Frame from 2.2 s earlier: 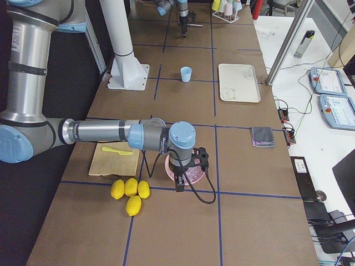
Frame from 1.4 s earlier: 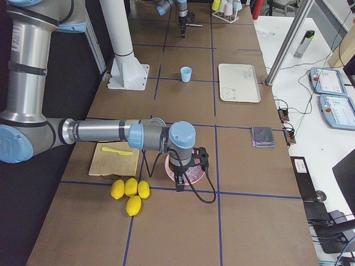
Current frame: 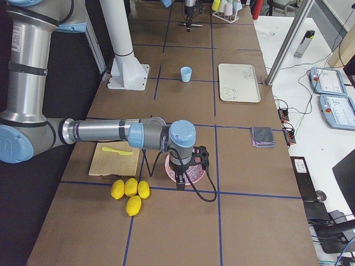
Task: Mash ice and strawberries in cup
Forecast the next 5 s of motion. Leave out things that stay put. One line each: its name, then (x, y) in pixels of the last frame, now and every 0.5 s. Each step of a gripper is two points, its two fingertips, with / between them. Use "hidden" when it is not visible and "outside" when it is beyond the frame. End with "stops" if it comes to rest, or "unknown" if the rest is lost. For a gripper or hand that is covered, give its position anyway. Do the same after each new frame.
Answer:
small red strawberry: (188, 31) (188, 41) (188, 51) (187, 61) (186, 67) (186, 70) stops
robot's left gripper: (190, 31)/(189, 33) (193, 37)/(192, 39) (189, 50)/(189, 52) (188, 62)/(189, 64) (186, 65)/(186, 68) (186, 64)/(187, 68) (187, 61)/(187, 67) (192, 45)/(190, 51) (200, 21)/(197, 27) (196, 9)/(193, 14) (197, 14)/(194, 19)

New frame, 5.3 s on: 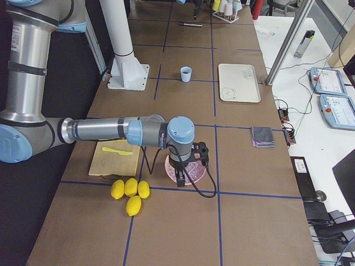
metal muddler with black tip: (191, 24) (191, 24) (191, 24) (191, 24) (191, 24) (193, 24) (196, 24) (200, 23) (207, 26) (213, 29) (213, 36)
robot's left gripper: (197, 16)/(195, 21) (201, 20)/(200, 25) (202, 22)/(201, 26) (201, 23)/(199, 28) (200, 25)/(198, 29) (199, 27)/(199, 29) (201, 27)/(200, 28) (210, 24)/(208, 25) (219, 22)/(217, 23) (223, 25)/(220, 26) (221, 30)/(217, 31)

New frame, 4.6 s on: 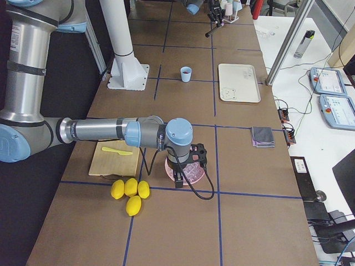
metal muddler with black tip: (214, 30) (213, 37) (205, 43) (198, 48) (194, 52) (191, 56) (188, 58) (188, 58) (189, 57) (192, 53) (195, 47)
robot's left gripper: (223, 26)/(220, 27) (220, 31)/(216, 32) (211, 38)/(207, 38) (203, 38)/(199, 39) (198, 45)/(194, 46) (196, 47)/(192, 47) (193, 50)/(189, 50) (192, 51)/(188, 51) (193, 48)/(190, 48) (199, 43)/(195, 43) (202, 40)/(199, 40)

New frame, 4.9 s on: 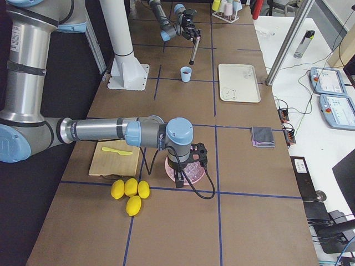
metal muddler with black tip: (195, 50) (197, 39) (200, 27) (199, 16) (195, 6) (193, 9) (192, 14) (191, 19) (191, 22) stops
robot's left gripper: (201, 40)/(197, 41) (206, 39)/(203, 40) (210, 27)/(207, 28) (209, 14)/(207, 16) (203, 8)/(201, 10) (197, 11)/(197, 13) (199, 17)/(199, 19) (198, 20)/(198, 22) (199, 24)/(199, 26) (199, 22)/(198, 27) (200, 20)/(199, 25)

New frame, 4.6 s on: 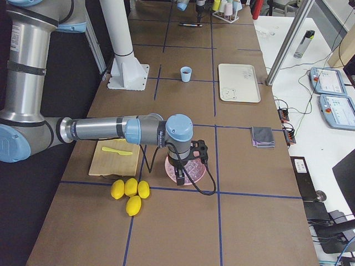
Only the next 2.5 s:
robot's left gripper: (199, 22)/(198, 27) (201, 18)/(199, 23) (204, 1)/(202, 6) outside outside outside
robot's right gripper: (177, 163)/(180, 182) (177, 161)/(180, 180) (175, 159)/(178, 178) (177, 160)/(180, 179) (189, 161)/(191, 181) (191, 165)/(193, 184)

